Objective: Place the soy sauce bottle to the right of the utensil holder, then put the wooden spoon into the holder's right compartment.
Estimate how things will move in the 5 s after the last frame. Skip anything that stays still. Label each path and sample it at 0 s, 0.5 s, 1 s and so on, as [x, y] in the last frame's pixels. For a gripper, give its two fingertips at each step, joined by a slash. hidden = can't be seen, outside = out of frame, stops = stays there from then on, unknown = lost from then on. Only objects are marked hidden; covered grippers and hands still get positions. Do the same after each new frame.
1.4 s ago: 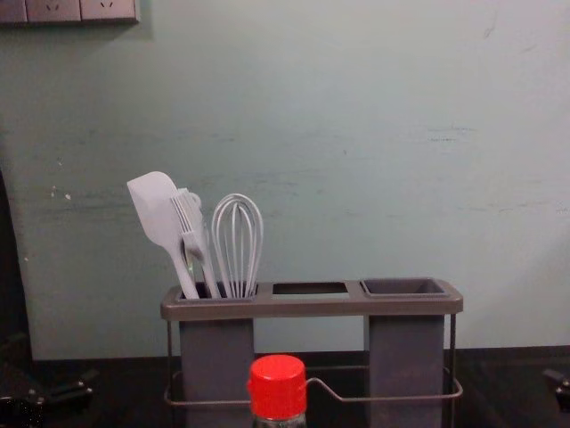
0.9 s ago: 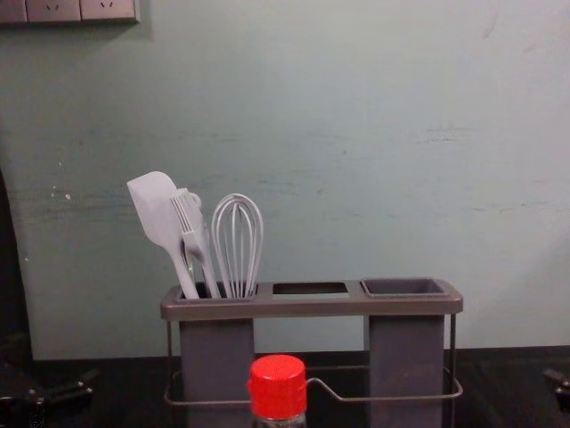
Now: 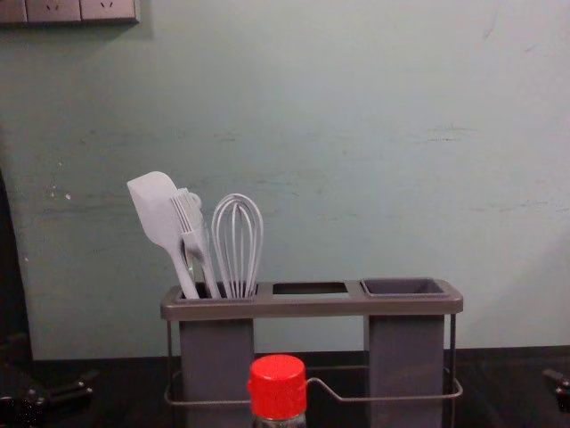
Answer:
soy sauce bottle with red cap: [278, 397] [278, 397] [278, 397] [278, 397] [278, 397] [278, 397] [278, 397] [278, 397] [278, 397] [279, 396] [289, 384]
right gripper: [547, 375]/[568, 343] outside outside outside outside [370, 379]/[405, 367] [301, 367]/[305, 358] [216, 417]/[276, 350] [216, 417]/[270, 352] [224, 408]/[263, 360] [238, 368]/[267, 332]

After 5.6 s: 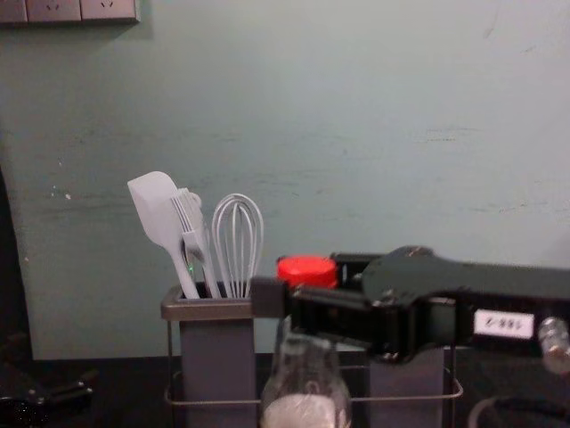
soy sauce bottle with red cap: [306, 362] [434, 354] [542, 359] [557, 360] [547, 359] [519, 351] [505, 354] [505, 358] stops
right gripper: [254, 297]/[281, 269] [387, 284]/[407, 258] [505, 291]/[527, 267] [532, 290]/[555, 269] [518, 285]/[543, 269] [488, 274]/[514, 263] [473, 279]/[498, 269] [474, 290]/[500, 280] [474, 293]/[505, 282] [474, 295]/[510, 284] [476, 287]/[518, 272]

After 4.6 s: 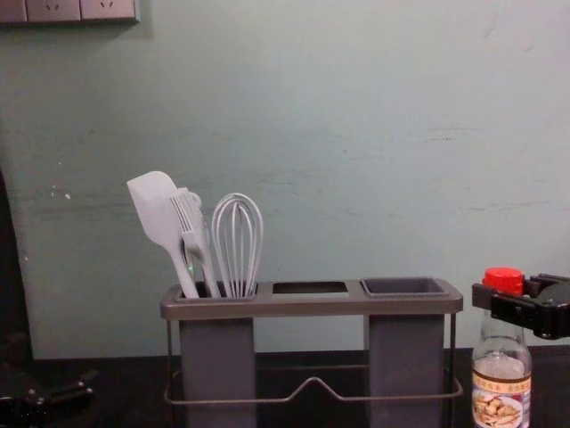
right gripper: [474, 296]/[511, 284] [477, 284]/[520, 269] [480, 272]/[529, 255] [485, 265]/[537, 241] [482, 301]/[532, 258] [438, 417]/[499, 361] outside outside outside outside outside

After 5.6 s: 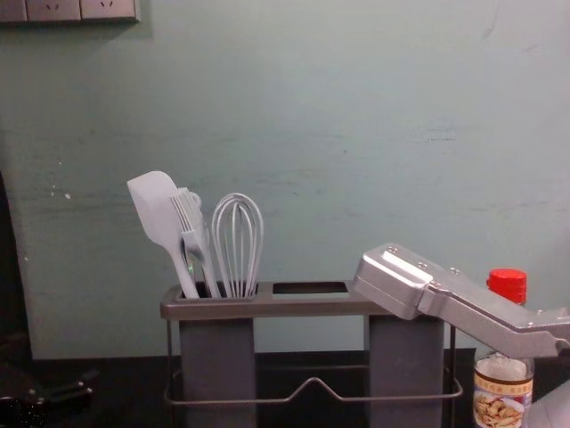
wooden spoon: hidden hidden [392, 389] [414, 355] [437, 307] [452, 266] [453, 218] [454, 171] [456, 122] [450, 83] [418, 92]
right gripper: outside outside [333, 409]/[370, 355] [334, 345]/[373, 299] [337, 265]/[378, 229] [341, 203]/[385, 173] [342, 149]/[387, 121] [343, 94]/[390, 70] [345, 37]/[392, 17] [343, 5]/[388, 1] [329, 21]/[371, 9]

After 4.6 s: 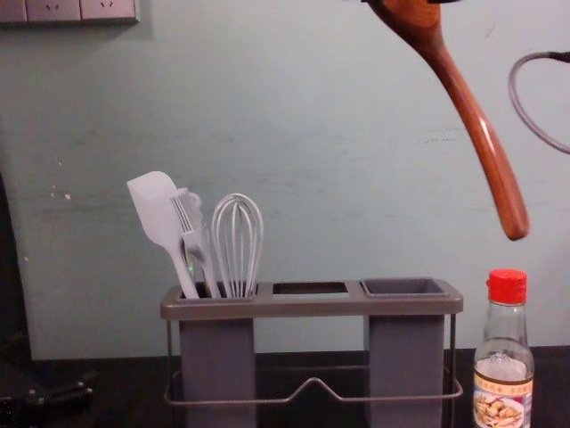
wooden spoon: [448, 76] [411, 96] [395, 120] [385, 138] [380, 152] [377, 181] [373, 211] [372, 234] [377, 247] [381, 260] [384, 270]
right gripper: [342, 0]/[387, 0] [326, 27]/[367, 11] [319, 53]/[361, 34] [315, 75]/[356, 51] [313, 92]/[354, 65] [311, 121]/[352, 94] [309, 150]/[350, 123] [310, 174]/[353, 147] [318, 190]/[362, 163] [326, 207]/[370, 178] [331, 217]/[376, 188]

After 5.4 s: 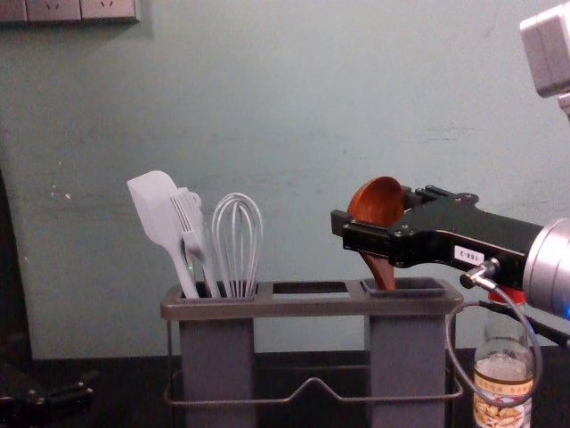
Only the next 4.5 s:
wooden spoon: [385, 275] [379, 286] [374, 290] stops
right gripper: [334, 223]/[379, 193] [330, 224]/[394, 193] [330, 219]/[397, 189] [343, 190]/[409, 164] [394, 180]/[460, 163] [480, 294]/[541, 278] [518, 393]/[568, 381] [517, 426]/[568, 418] [513, 426]/[568, 426] [513, 426]/[568, 426]

